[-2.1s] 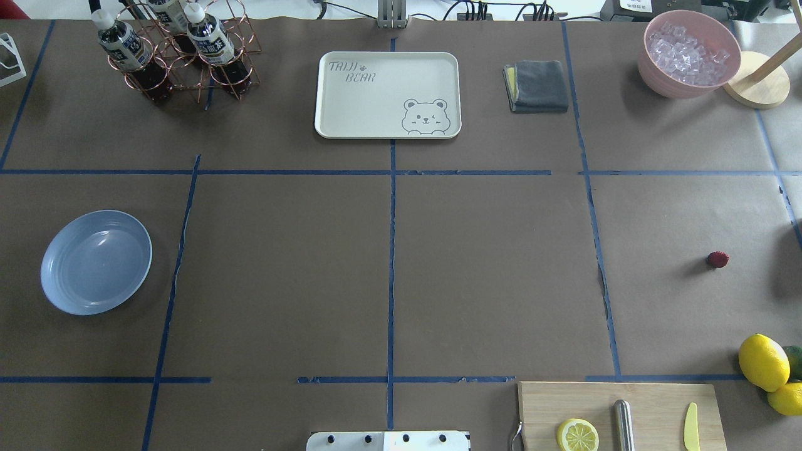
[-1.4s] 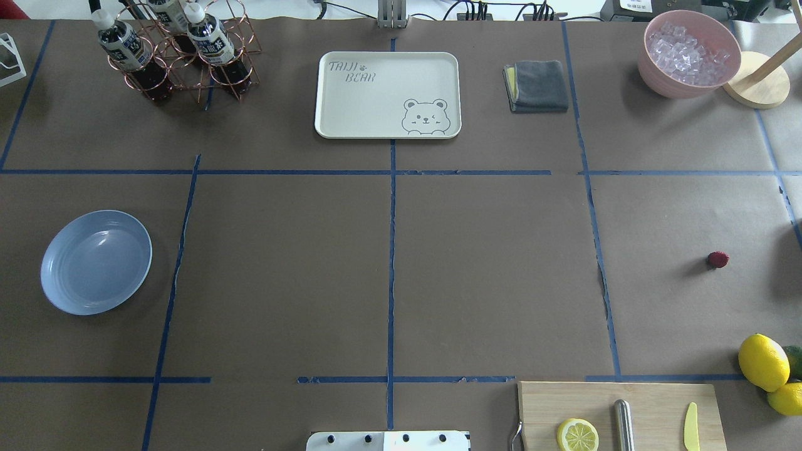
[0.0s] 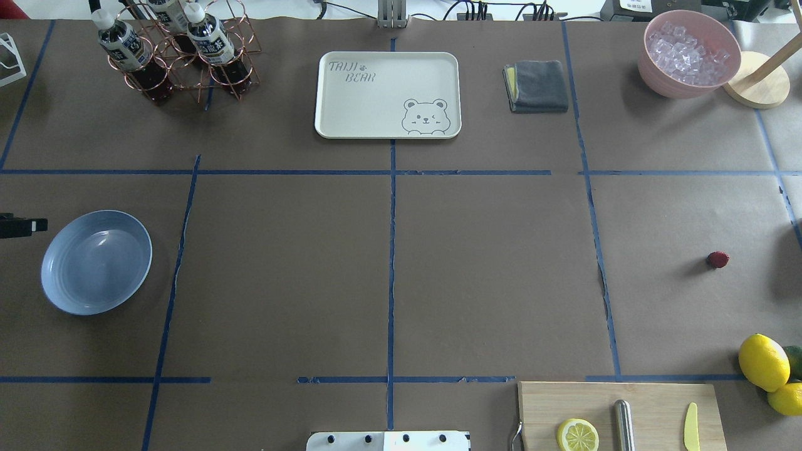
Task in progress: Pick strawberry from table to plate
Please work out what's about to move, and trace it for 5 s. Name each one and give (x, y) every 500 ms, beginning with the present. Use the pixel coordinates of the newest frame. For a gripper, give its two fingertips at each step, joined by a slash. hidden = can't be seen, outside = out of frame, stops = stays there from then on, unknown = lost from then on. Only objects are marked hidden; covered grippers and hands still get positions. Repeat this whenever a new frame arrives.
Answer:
blue plate: (96, 262) (99, 262) (115, 264) (189, 244) (311, 243) (385, 263) stops
robot's left gripper: (19, 232)/(51, 237) (51, 267)/(78, 269) (79, 267)/(82, 267) (135, 242)/(137, 242) (281, 224)/(283, 224) (344, 253)/(347, 253) (334, 249)/(346, 251) (223, 179)/(263, 197) outside/(30, 135) outside outside
robot's right gripper: outside outside outside outside outside outside outside outside (798, 159)/outside (703, 181)/(752, 171) (658, 229)/(706, 221)

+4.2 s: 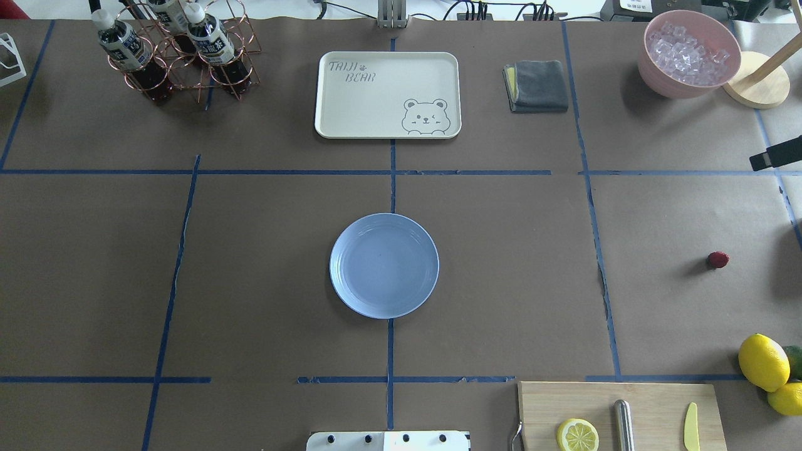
red strawberry: (717, 259) (717, 259) hidden (717, 259) (717, 259) (708, 254) (672, 225) (540, 201) hidden hidden hidden
robot's right gripper: (750, 165)/(797, 152) (672, 204)/(722, 195) (676, 248)/(723, 239) (704, 269)/(746, 255) (704, 266)/(739, 254) (712, 260)/(724, 256) (672, 228)/(684, 225) (539, 198)/(553, 198) (424, 232)/(438, 233) (380, 252)/(393, 252) (380, 260)/(393, 260)

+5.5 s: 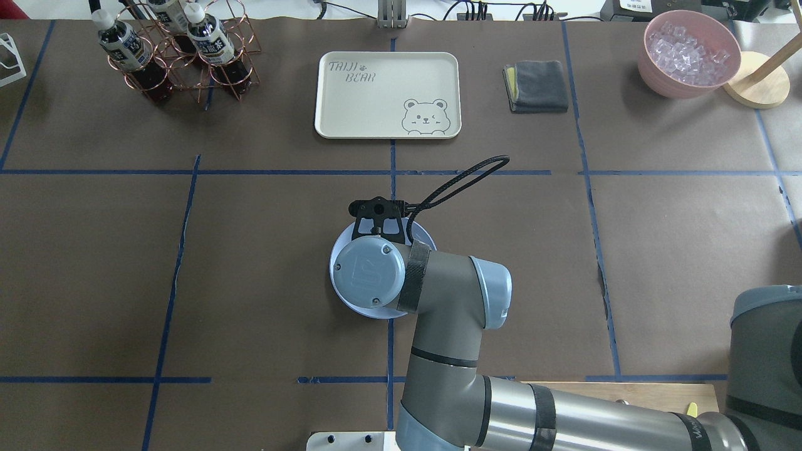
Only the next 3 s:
robot's right gripper: (376, 266)/(393, 266) (370, 240)/(417, 241) (514, 153)/(565, 146) (730, 139)/(777, 118) outside outside outside

